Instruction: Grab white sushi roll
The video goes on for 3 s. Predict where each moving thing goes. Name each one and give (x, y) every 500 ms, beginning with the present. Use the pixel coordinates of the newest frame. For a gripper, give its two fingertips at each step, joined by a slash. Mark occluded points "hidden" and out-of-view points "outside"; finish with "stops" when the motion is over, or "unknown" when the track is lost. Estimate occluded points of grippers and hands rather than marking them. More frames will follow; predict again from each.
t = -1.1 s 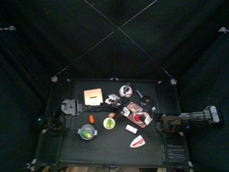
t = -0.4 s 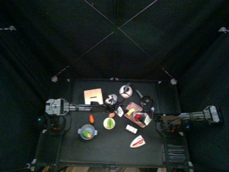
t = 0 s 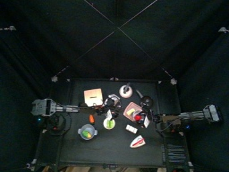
robot's left gripper: (118, 109)/(121, 115) (108, 111)/(108, 119) (99, 112)/(98, 121) (97, 114)/(96, 122) stops
robot's right gripper: (135, 122)/(137, 116) (133, 127)/(135, 121) (128, 125)/(132, 120) (128, 133)/(132, 126) (129, 133)/(132, 126) (129, 133)/(133, 126) (128, 133)/(131, 127)

